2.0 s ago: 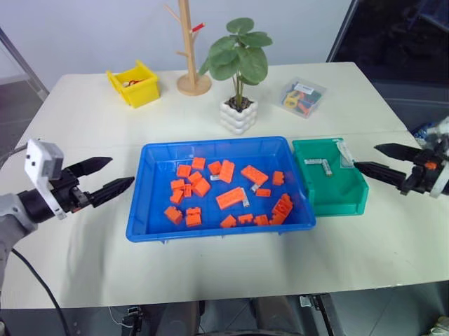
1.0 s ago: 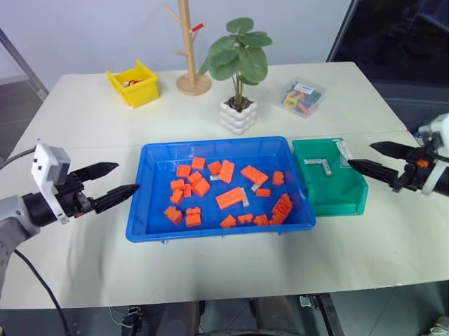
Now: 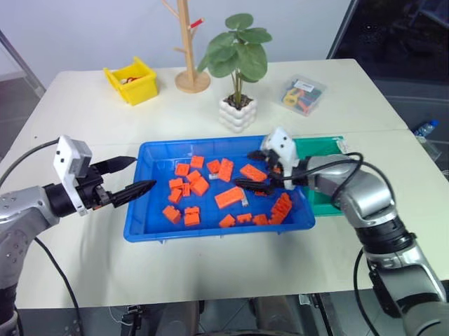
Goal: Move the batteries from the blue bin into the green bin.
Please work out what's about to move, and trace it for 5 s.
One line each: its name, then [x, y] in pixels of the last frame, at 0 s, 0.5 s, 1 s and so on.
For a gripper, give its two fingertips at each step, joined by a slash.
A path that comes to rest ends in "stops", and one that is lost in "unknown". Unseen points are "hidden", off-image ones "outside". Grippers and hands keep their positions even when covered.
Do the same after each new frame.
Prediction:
grey battery: [218, 177] [218, 177] [213, 177] [212, 178] [211, 178] [211, 178] [206, 179] [211, 162] [235, 117] [318, 146] [324, 181]
long orange brick: [227, 171] [225, 170] [222, 168] [168, 185] [157, 189] stops
small orange brick: [183, 171] [183, 171] [181, 170] [170, 173] [168, 174] [168, 174] [165, 175] [165, 175] [168, 174] stops
small orange brick: [215, 167] [215, 167] [206, 169] [203, 168] [202, 168] [202, 168] [198, 168] [199, 168] stops
left gripper: [137, 159]/[156, 182] [137, 156]/[159, 177] [133, 153]/[156, 174] [133, 153]/[156, 174] [135, 156]/[157, 177] [138, 166]/[158, 190] [138, 169]/[158, 195] [145, 161]/[165, 187] [162, 144]/[180, 171] [199, 134]/[210, 160] [201, 136]/[210, 162]
right gripper: [247, 155]/[232, 181] [228, 161]/[212, 185] [225, 165]/[217, 176] [221, 160]/[217, 169] [216, 151]/[211, 177] [213, 159]/[212, 188] [208, 170]/[209, 191] [218, 158]/[216, 166] [242, 113]/[239, 122] [327, 146]/[322, 153] [342, 148]/[325, 178]

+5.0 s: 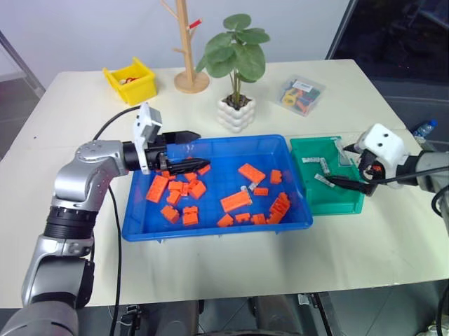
grey battery: [246, 195] [246, 195] [246, 195] hidden hidden [241, 197] hidden [243, 195] [243, 196] [243, 197] [266, 150]
long orange brick: [236, 201] [236, 201] [235, 201] [235, 200] [234, 199] [205, 190] [196, 204] stops
small orange brick: [242, 218] [242, 218] [244, 216] [250, 213] [255, 210] [255, 210] [255, 210] [255, 210] [262, 207] stops
left gripper: [201, 136]/[210, 162] [190, 143]/[201, 171] [179, 153]/[191, 181] [177, 157]/[191, 185] [175, 162]/[191, 189] [174, 158]/[189, 185] [173, 158]/[191, 184] [175, 161]/[190, 190] [175, 162]/[189, 192] [177, 166]/[189, 197] [184, 150]/[194, 178]
right gripper: [342, 148]/[325, 178] [287, 128]/[276, 161] [239, 163]/[239, 196] [235, 177]/[237, 201] [232, 190]/[234, 207] [201, 182]/[206, 200] [189, 182]/[194, 218] [229, 172]/[234, 204] [235, 183]/[243, 213] [236, 187]/[241, 208] [259, 139]/[261, 162]

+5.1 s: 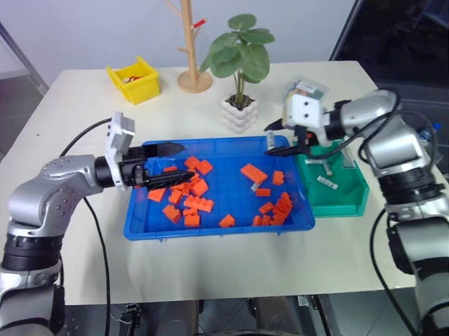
grey battery: [327, 182] [323, 180] [319, 177] hidden hidden hidden hidden hidden hidden hidden hidden
grey battery: [270, 141] [335, 157] [307, 190] hidden hidden hidden hidden hidden hidden hidden hidden
long orange brick: [254, 174] [250, 173] [247, 172] [252, 174] [249, 171] [246, 167] [234, 155] [224, 161] [214, 167] [206, 172] [207, 172]
left gripper: [185, 147]/[195, 174] [203, 146]/[211, 170] [198, 150]/[206, 175] [187, 156]/[198, 183] [185, 156]/[198, 184] [184, 158]/[199, 184] [183, 158]/[199, 183] [185, 156]/[199, 183] [186, 154]/[199, 182] stops
right gripper: [264, 129]/[265, 153] [331, 146]/[324, 167] [321, 111]/[307, 141] [246, 148]/[229, 167] [245, 153]/[231, 170] [247, 155]/[235, 170] [239, 148]/[229, 162] [245, 158]/[234, 175] [251, 167]/[239, 188] [257, 170]/[244, 193] [256, 174]/[246, 194]

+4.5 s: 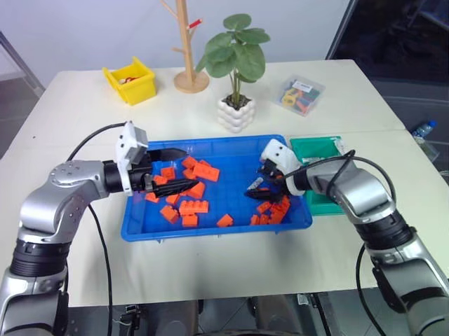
grey battery: [255, 184] [256, 185] [257, 187] [263, 187] [271, 188] [273, 188] [273, 188] [273, 188] [273, 188] [273, 188] [281, 181]
left gripper: [187, 153]/[199, 181] [186, 152]/[199, 180] [185, 152]/[199, 180] [184, 152]/[199, 179] [184, 150]/[200, 177] [184, 150]/[199, 177] [182, 150]/[198, 177] [182, 150]/[198, 176] [181, 148]/[198, 173] [180, 146]/[198, 171] [184, 142]/[202, 167]
right gripper: [257, 170]/[244, 193] [256, 174]/[246, 194] [256, 177]/[248, 194] [256, 178]/[253, 189] [268, 163]/[262, 173] [270, 164]/[269, 175] [265, 168]/[273, 187] [262, 173]/[275, 195] [262, 177]/[275, 194] [265, 181]/[276, 192] [279, 178]/[283, 184]

